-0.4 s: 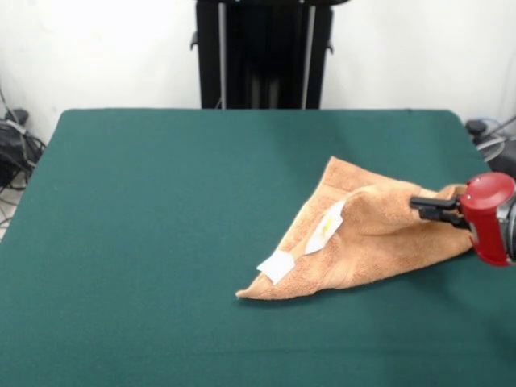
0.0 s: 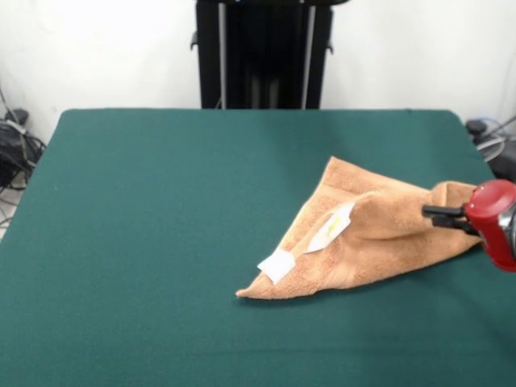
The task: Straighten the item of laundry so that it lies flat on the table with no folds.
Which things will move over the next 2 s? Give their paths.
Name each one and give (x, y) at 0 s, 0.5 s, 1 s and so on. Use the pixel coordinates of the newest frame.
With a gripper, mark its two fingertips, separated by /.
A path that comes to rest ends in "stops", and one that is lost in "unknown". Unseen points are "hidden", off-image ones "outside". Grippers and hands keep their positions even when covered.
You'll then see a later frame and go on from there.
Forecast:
gripper: (431, 222)/(431, 222) (433, 231)/(428, 226) (441, 238)/(423, 219) (451, 236)/(431, 216) (456, 218)/(439, 200)

